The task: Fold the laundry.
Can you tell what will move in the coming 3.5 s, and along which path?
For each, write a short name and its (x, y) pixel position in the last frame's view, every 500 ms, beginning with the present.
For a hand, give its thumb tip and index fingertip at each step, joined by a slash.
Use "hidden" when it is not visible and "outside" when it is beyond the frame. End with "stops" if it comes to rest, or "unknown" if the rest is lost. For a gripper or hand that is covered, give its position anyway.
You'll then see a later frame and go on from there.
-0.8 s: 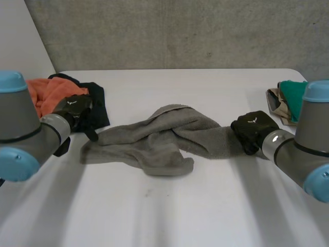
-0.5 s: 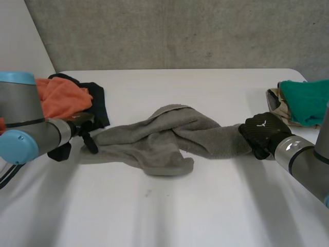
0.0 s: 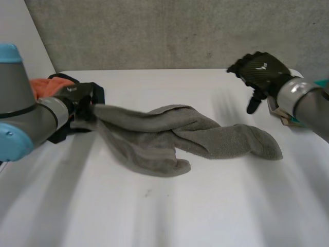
gray towel: (172, 137) (166, 129) (172, 130) (179, 131) (185, 133) (182, 141) (180, 150) (179, 154)
left black gloved robot hand: (91, 118)/(93, 108) (94, 81)/(101, 69) (90, 101)/(97, 87) (86, 120)/(92, 105) (81, 135)/(87, 120) (74, 135)/(79, 122) (66, 135)/(72, 123) (62, 134)/(67, 125)
right black gloved robot hand: (250, 111)/(228, 70) (200, 127)/(184, 112) (218, 126)/(198, 109) (236, 125)/(212, 106) (254, 126)/(228, 106) (274, 133)/(251, 116) (294, 140)/(275, 126) (305, 144)/(289, 132)

